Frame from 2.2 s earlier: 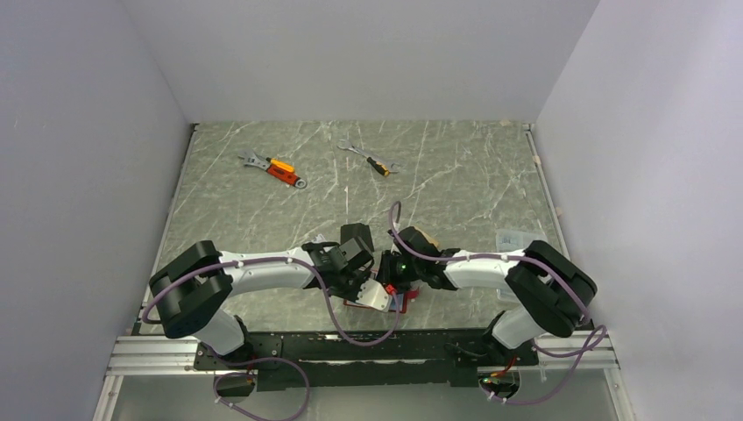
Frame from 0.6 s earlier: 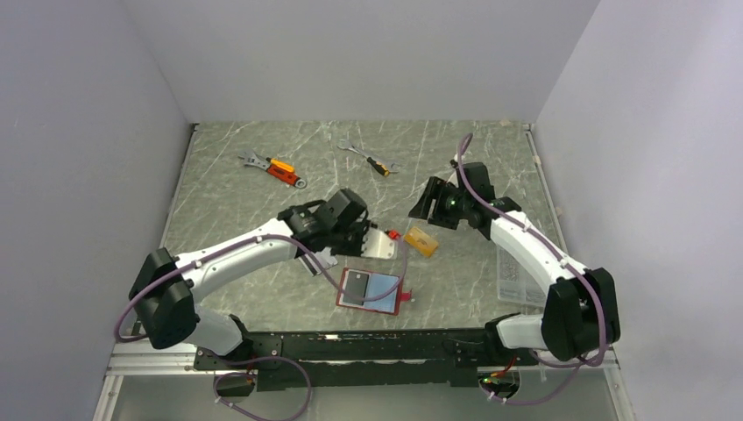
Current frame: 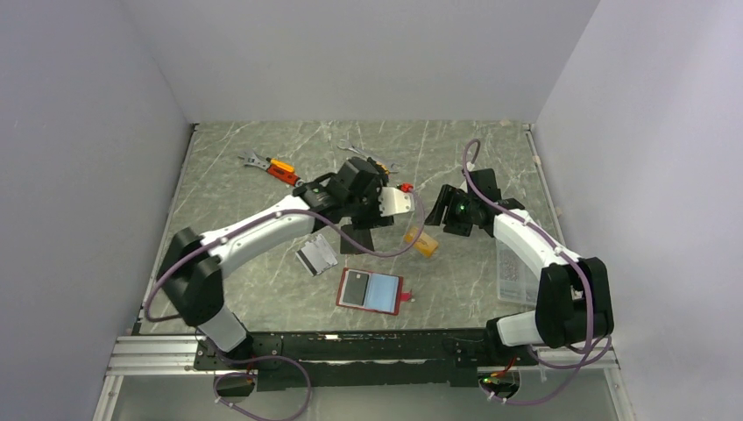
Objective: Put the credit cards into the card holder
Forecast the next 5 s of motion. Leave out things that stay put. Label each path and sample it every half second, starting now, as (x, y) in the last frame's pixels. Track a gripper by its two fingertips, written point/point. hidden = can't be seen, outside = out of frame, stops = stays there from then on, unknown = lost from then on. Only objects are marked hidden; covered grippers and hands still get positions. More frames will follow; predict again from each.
gold credit card: (421, 242) (421, 242) (419, 244) (412, 246) (410, 247) (410, 247) (400, 248) stops
robot's left gripper: (373, 193)/(376, 218) (391, 225)/(391, 242) (386, 229)/(385, 246) (382, 229)/(381, 244) (394, 231)/(393, 242) (399, 233)/(398, 243) (401, 234)/(400, 242) (392, 238)/(391, 245) stops
robot's right gripper: (426, 222)/(444, 229) (427, 229)/(442, 236) (419, 236)/(432, 243) (415, 247)/(428, 253) (416, 241)/(426, 247) (415, 241)/(423, 245) (408, 241)/(415, 245) (401, 243)/(408, 247) stops

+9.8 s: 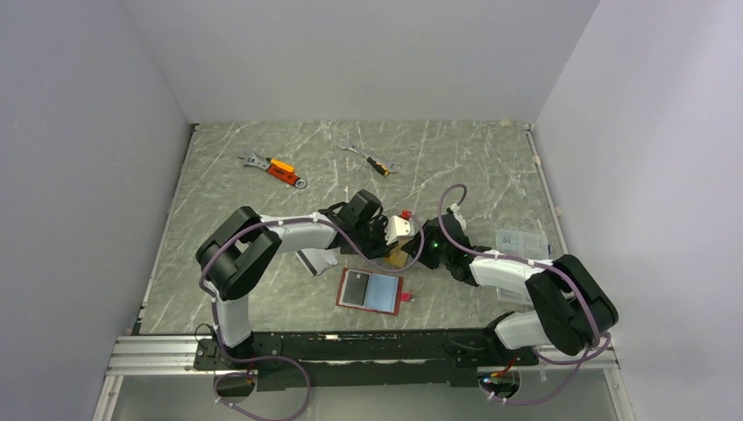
gold credit card: (398, 252) (395, 257) (395, 257) (395, 257) (396, 254) (397, 249) (392, 246) (387, 245) (383, 245) (380, 245) (377, 245)
robot's left gripper: (389, 250)/(389, 256) (385, 258)/(385, 264) (385, 258)/(385, 264) (385, 258)/(385, 264) (385, 259)/(385, 264) (366, 234)/(367, 244) (367, 234)/(370, 249) (372, 239)/(372, 245) (379, 244)/(376, 248) stops
robot's right gripper: (403, 248)/(412, 255) (402, 248)/(411, 254) (411, 264)/(420, 270) (397, 265)/(405, 270) (394, 264)/(397, 266) (395, 260)/(395, 260) (391, 258)/(391, 258) (388, 256)/(388, 256) (385, 255)/(386, 255) (383, 256)/(384, 256) (379, 255)/(382, 255)

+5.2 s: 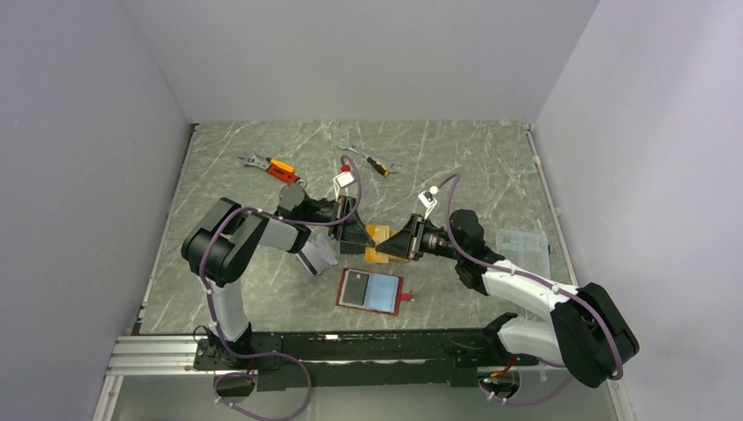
gold credit card: (377, 244) (381, 243) (381, 245) (377, 250) (369, 255) (381, 261) (393, 276) (398, 284) (399, 287) (401, 301) (402, 305)
robot's left gripper: (374, 245)/(374, 246) (375, 245)/(373, 247) (372, 246)/(370, 247) (367, 246)/(364, 247) (362, 246)/(360, 247) (366, 244)/(363, 246) (357, 220)/(352, 229) (335, 189)/(348, 216) (311, 213)/(324, 240) (323, 262)/(322, 295) (336, 268)/(332, 294)
robot's right gripper: (377, 247)/(378, 247) (379, 242)/(380, 242) (380, 245)/(380, 245) (376, 251)/(377, 251) (365, 255)/(365, 255) (375, 257)/(375, 257) (395, 280)/(395, 280) (398, 286)/(398, 286) (400, 284)/(400, 284) (400, 303)/(400, 303) (401, 303)/(402, 303)

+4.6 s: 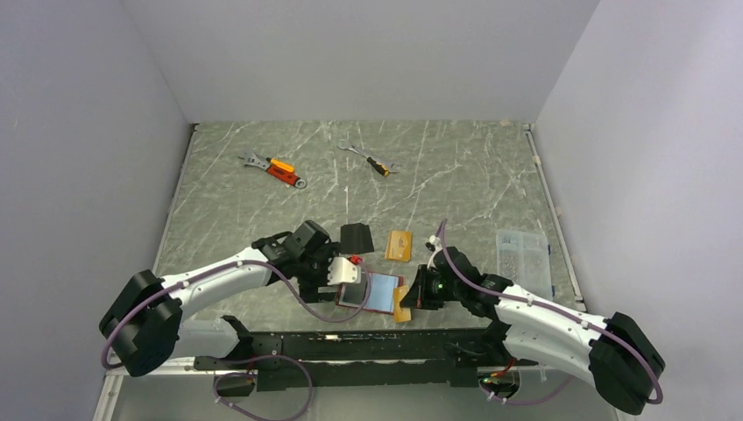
gold credit card: (402, 305) (402, 305) (401, 306) (400, 306) (398, 305) (396, 305) (394, 298) (379, 288) (377, 286) (390, 296) (401, 303)
robot's left gripper: (325, 264)/(323, 297) (337, 269)/(333, 292) (339, 272)/(335, 290) (341, 273)/(337, 289) (341, 276)/(339, 287) (341, 279)/(339, 286) (340, 280)/(338, 286) (340, 281)/(339, 284) (336, 279)/(336, 282) (339, 283)/(339, 283) (341, 289)/(341, 289)
robot's right gripper: (401, 303)/(402, 303) (401, 304)/(402, 304) (401, 305)/(401, 305) (399, 305)/(399, 305) (399, 305)/(399, 305) (395, 304)/(395, 304) (392, 298)/(392, 298) (375, 286)/(376, 286) (375, 289)/(375, 289) (391, 298)/(391, 298) (401, 301)/(401, 301)

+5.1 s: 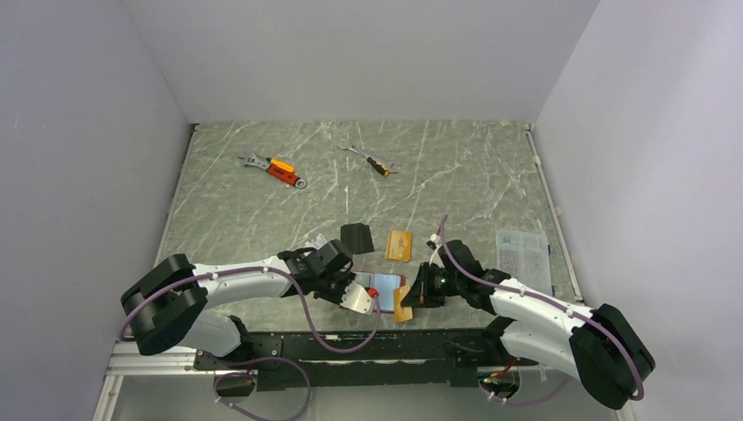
gold credit card: (403, 304) (404, 305) (399, 303) (395, 301) (394, 299) (399, 299) (404, 299) (404, 301) (401, 302) (392, 299) (376, 292)
robot's right gripper: (402, 303)/(402, 303) (403, 304)/(403, 304) (401, 306)/(401, 306) (394, 300)/(394, 300) (388, 297)/(388, 297) (389, 297)/(389, 297) (403, 298)/(404, 298) (403, 300)/(403, 300) (400, 302)/(400, 302) (392, 295)/(392, 295) (373, 292)/(373, 292)

